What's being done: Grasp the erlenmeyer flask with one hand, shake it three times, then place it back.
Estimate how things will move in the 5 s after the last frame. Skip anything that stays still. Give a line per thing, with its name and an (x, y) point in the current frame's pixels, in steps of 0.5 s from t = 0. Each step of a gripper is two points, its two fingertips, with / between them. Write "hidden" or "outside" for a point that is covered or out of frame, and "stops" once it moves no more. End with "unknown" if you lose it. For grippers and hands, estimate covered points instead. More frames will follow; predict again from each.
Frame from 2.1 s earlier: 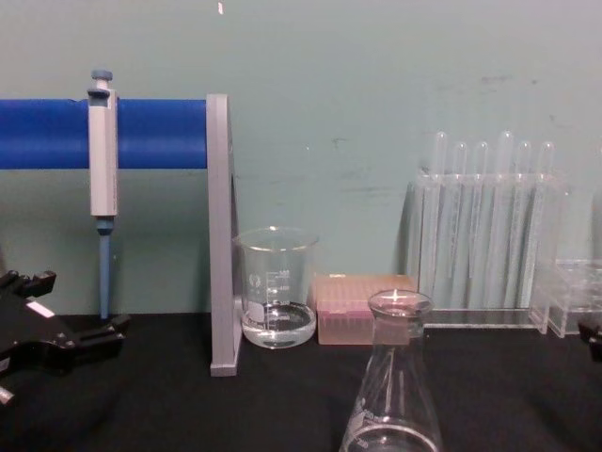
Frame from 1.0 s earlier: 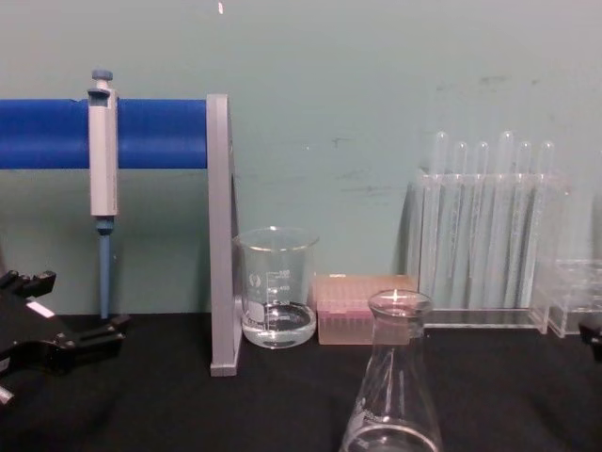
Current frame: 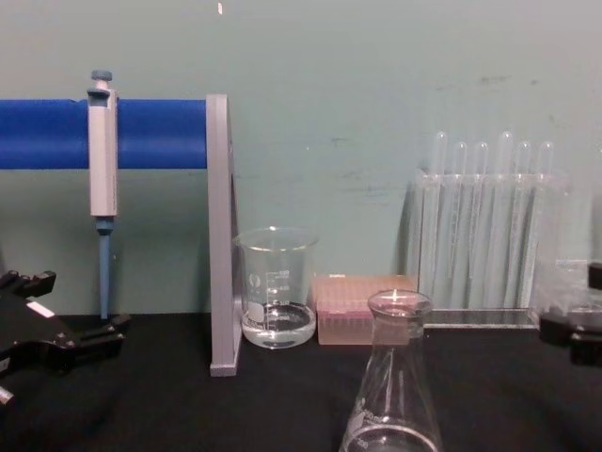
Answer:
robot's right gripper: (544, 323)/(593, 273) (493, 336)/(531, 281) (445, 344)/(479, 290) (407, 345)/(440, 296) (387, 346)/(420, 301) (376, 349)/(407, 305) (371, 350)/(402, 307) (372, 350)/(402, 307) (372, 350)/(402, 307) (372, 348)/(400, 308) (379, 337)/(393, 317)

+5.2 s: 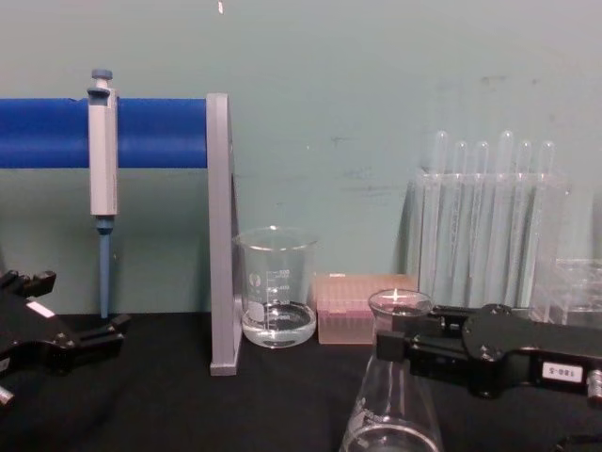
glass erlenmeyer flask: (393, 400) (396, 397) (412, 325) (461, 245) (483, 215) (430, 222) (370, 233) (359, 237) (441, 216) (496, 217) (526, 218)
robot's right gripper: (380, 336)/(393, 317) (383, 333)/(397, 314) (404, 244)/(424, 230) (462, 142)/(489, 135) (490, 137)/(520, 131) (427, 139)/(455, 130) (340, 149)/(363, 136) (348, 149)/(370, 137) (455, 132)/(481, 125) (560, 142)/(590, 135) (522, 140)/(550, 133)

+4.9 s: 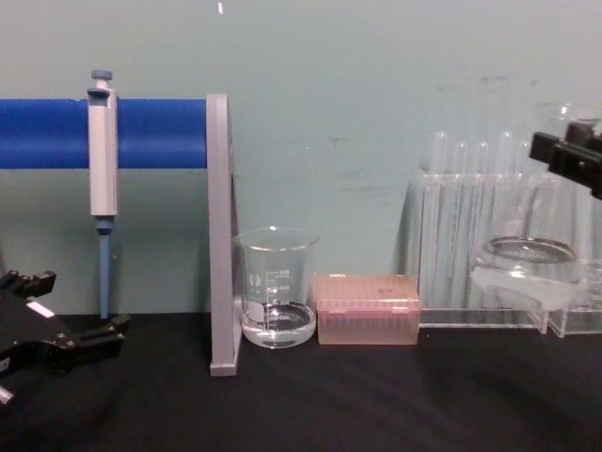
glass erlenmeyer flask: (540, 218) (471, 220) (402, 223) (408, 213) (525, 200) (540, 207) (466, 224) (376, 244) (385, 266) (392, 313) (397, 354)
robot's right gripper: (539, 142)/(569, 134) (405, 143)/(428, 134) (338, 142)/(360, 131) (409, 127)/(432, 118) (549, 120)/(577, 113) (560, 126)/(588, 121) (430, 148)/(453, 141) (374, 158)/(396, 149) (380, 184)/(400, 172) (382, 237)/(400, 222) (386, 281)/(402, 264)

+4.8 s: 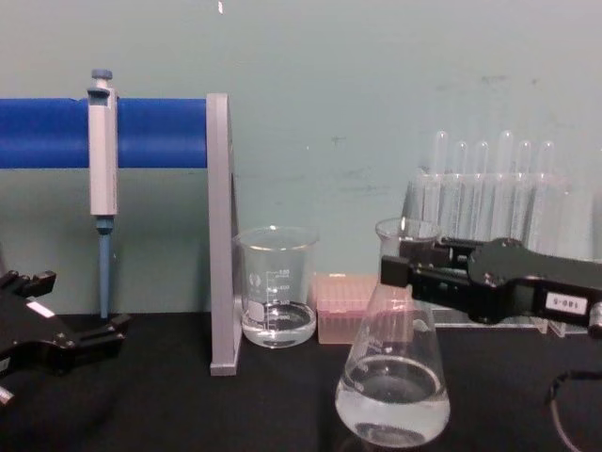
glass erlenmeyer flask: (397, 342) (398, 372) (394, 384) (395, 390) (394, 393) (392, 396) stops
robot's right gripper: (385, 263)/(402, 247) (384, 298)/(399, 281) (381, 313)/(396, 296) (381, 322)/(396, 304) (377, 329)/(392, 311) (378, 331)/(393, 313) (379, 331)/(394, 314) (378, 333)/(394, 314) (371, 344)/(402, 306) (371, 344)/(403, 305) (377, 361)/(407, 317)

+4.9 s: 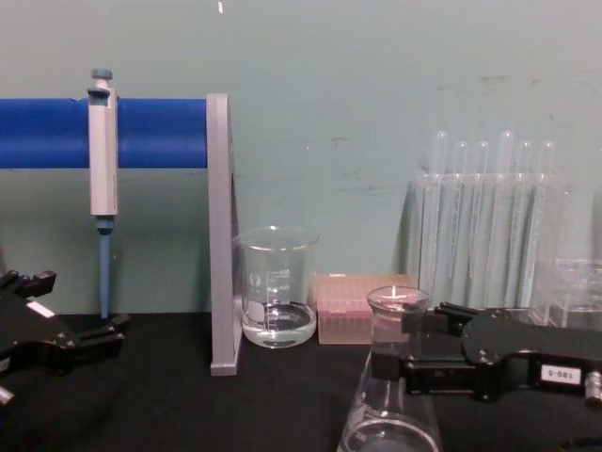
robot's right gripper: (373, 356)/(404, 313) (405, 379)/(434, 332) (477, 377)/(508, 335) (497, 245)/(550, 220) (498, 251)/(565, 229) (500, 310)/(566, 291) stops

